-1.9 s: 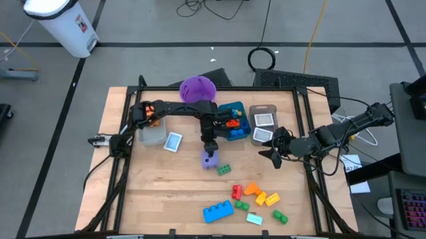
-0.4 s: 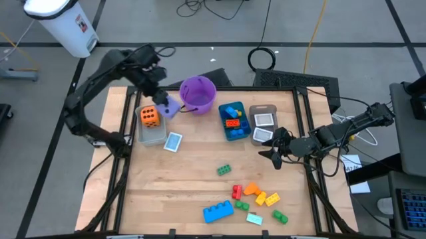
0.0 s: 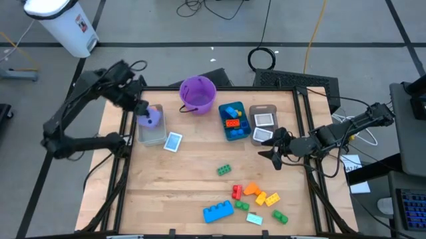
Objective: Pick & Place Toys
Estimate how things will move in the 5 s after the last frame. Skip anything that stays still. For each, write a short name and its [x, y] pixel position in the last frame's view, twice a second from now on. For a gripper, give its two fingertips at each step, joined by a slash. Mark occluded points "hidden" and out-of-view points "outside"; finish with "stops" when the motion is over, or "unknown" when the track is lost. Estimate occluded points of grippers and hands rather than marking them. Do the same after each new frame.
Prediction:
purple die: [148, 118] [147, 124] [148, 127] stops
robot's left gripper: [142, 115]/[147, 117] [140, 120]/[146, 120] [141, 126]/[147, 125] [144, 127]/[150, 126] [145, 128]/[151, 127] [144, 125]/[152, 124] [144, 120]/[153, 118] [156, 108]/[162, 106] [177, 88]/[175, 91] [210, 123]/[206, 128] [221, 150]/[218, 154]

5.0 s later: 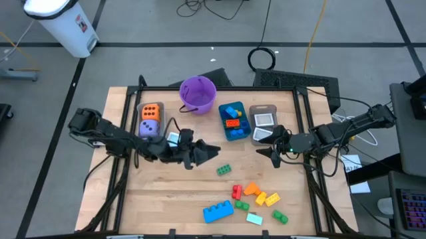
dark green brick: [224, 170] [224, 170] [224, 170] [224, 170] [224, 170] [224, 170] [224, 170] [223, 170] [223, 166] [226, 143] [235, 124]
robot's left gripper: [221, 150]/[218, 154] [219, 163]/[212, 171] [202, 198]/[188, 211] [205, 190]/[195, 203] [213, 169]/[206, 181] [214, 149]/[208, 162] [215, 146]/[209, 160] [212, 137]/[204, 151] [215, 139]/[206, 152] [207, 126]/[202, 140] [196, 115]/[199, 126]
robot's right gripper: [256, 151]/[258, 142] [256, 151]/[258, 142] [256, 151]/[258, 142] [256, 150]/[258, 142] [250, 149]/[249, 141] [232, 174]/[231, 162] [226, 172]/[224, 161] [228, 175]/[226, 165] [226, 173]/[225, 167] [225, 151]/[226, 145] [237, 125]/[240, 121]

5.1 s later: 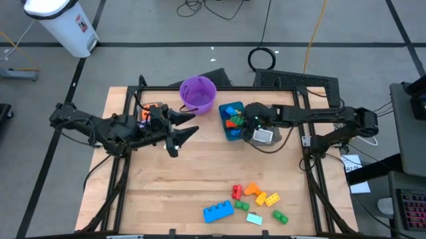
robot's left gripper: [196, 115]/[199, 126] [198, 114]/[201, 125] [200, 115]/[202, 126] [200, 117]/[203, 128] [206, 132]/[209, 142] [221, 153]/[222, 164] [219, 163]/[217, 174] [208, 188]/[202, 202] [205, 193]/[198, 208] stops
robot's right gripper: [238, 125]/[241, 121] [235, 129]/[238, 125] [233, 131]/[236, 125] [220, 131]/[223, 126] [223, 157]/[220, 151] [241, 194]/[237, 183] [234, 208]/[231, 198] [225, 223]/[221, 215] [224, 220]/[221, 209] [223, 220]/[218, 206] [222, 219]/[217, 204]

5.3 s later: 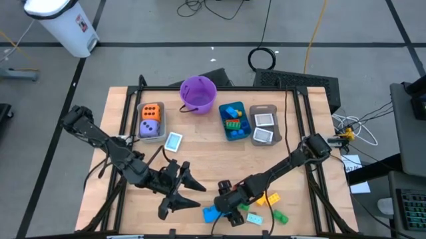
long blue block: [218, 212] [216, 205] [214, 202] [214, 203] [212, 192] [209, 180] [220, 138] [233, 115] [237, 113] stops
robot's left gripper: [206, 191]/[200, 206] [206, 191]/[200, 206] [206, 191]/[200, 206] [206, 191]/[200, 206] [206, 191]/[200, 206] [207, 190]/[201, 204] [201, 173]/[193, 189] [193, 159]/[186, 175] stops
robot's right gripper: [224, 217]/[220, 202] [222, 210]/[219, 197] [221, 208]/[218, 195] [220, 205]/[218, 195] [219, 202]/[217, 195] [216, 190]/[215, 181] [227, 146]/[229, 138] [236, 117]/[241, 112] [237, 119]/[243, 117] [233, 118]/[240, 117] [228, 112]/[236, 112]

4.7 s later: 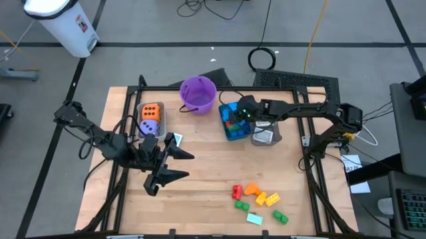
robot's right gripper: [233, 116]/[241, 115] [217, 107]/[223, 107] [221, 126]/[217, 122] [232, 176]/[232, 165] [247, 197]/[244, 187] [250, 198]/[244, 187] [250, 198]/[243, 185] [252, 197]/[244, 186] [254, 195]/[246, 185] [252, 191]/[247, 184] [252, 190]/[247, 183]

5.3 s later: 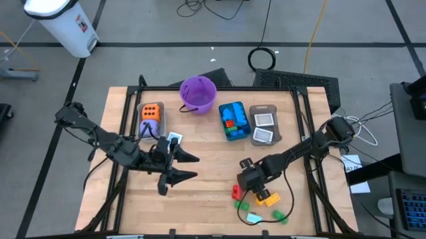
green two-stud block: [242, 205] [242, 205] [242, 205] [242, 205] [242, 205] [242, 205] [242, 205] [242, 205] [242, 205] [241, 209] [240, 214]
robot's left gripper: [200, 160]/[198, 174] [201, 158]/[199, 172] [203, 152]/[201, 166] [203, 153]/[201, 166] [203, 153]/[201, 166] [203, 153]/[201, 166] [203, 155]/[201, 169] stops
robot's right gripper: [249, 188]/[246, 181] [239, 157]/[240, 149] [230, 131]/[232, 125] [228, 133]/[231, 127] [226, 130]/[230, 121] [211, 130]/[211, 122] [231, 181]/[228, 168] [236, 203]/[228, 193] [242, 195]/[233, 188] [242, 194]/[232, 188] [237, 192]/[233, 189]

